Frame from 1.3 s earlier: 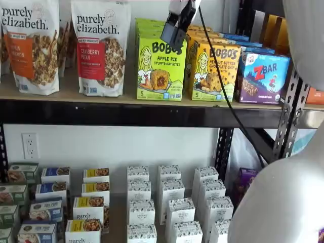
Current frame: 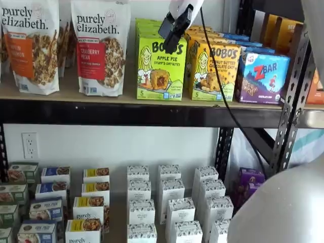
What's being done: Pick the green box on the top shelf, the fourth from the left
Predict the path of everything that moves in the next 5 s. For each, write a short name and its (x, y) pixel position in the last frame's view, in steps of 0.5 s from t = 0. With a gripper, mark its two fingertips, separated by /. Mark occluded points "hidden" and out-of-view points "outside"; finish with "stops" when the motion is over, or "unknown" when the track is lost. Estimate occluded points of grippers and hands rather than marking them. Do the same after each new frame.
white gripper with black fingers: (168, 51)/(162, 36) (166, 47)/(161, 31) (163, 43)/(159, 26) (162, 44)/(159, 27) (161, 47)/(158, 28) (162, 49)/(158, 31) (164, 52)/(159, 34) (163, 56)/(159, 37) (163, 58)/(159, 38) stops

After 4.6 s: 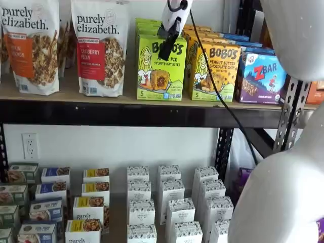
green Bobo's apple pie box: (161, 67) (161, 67) (161, 67) (161, 67) (161, 67) (161, 67) (161, 66) (162, 65) (168, 64) (175, 61) (185, 60)
white gripper with black fingers: (163, 59)/(159, 38) (163, 60)/(160, 39) (162, 62)/(160, 41) (161, 62)/(160, 43) (160, 62)/(159, 46) (160, 61)/(159, 50) (160, 61)/(159, 52) (161, 59)/(160, 50) (166, 57)/(165, 48) (174, 54)/(172, 45) (184, 52)/(181, 44)

